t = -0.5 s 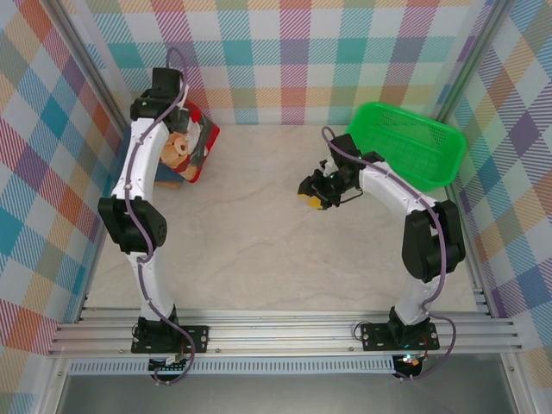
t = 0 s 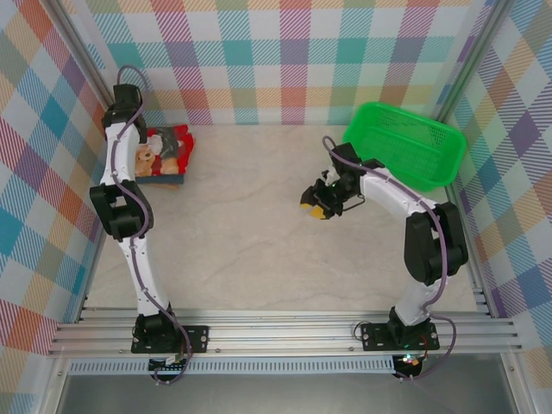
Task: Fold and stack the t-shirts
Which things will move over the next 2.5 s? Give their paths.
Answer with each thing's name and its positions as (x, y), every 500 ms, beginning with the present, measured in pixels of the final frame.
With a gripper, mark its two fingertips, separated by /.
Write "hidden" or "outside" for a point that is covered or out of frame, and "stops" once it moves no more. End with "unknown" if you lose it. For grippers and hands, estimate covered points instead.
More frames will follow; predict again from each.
robot's left gripper: (112, 134)/(132, 135) (128, 147)/(142, 132) (137, 201)/(158, 175) (139, 250)/(169, 237) (153, 221)/(181, 210) (171, 211)/(199, 206)
robot's right gripper: (302, 207)/(310, 213) (304, 207)/(313, 214) (343, 178)/(372, 190) (378, 224)/(410, 231) (374, 208)/(403, 213) (371, 207)/(399, 211)

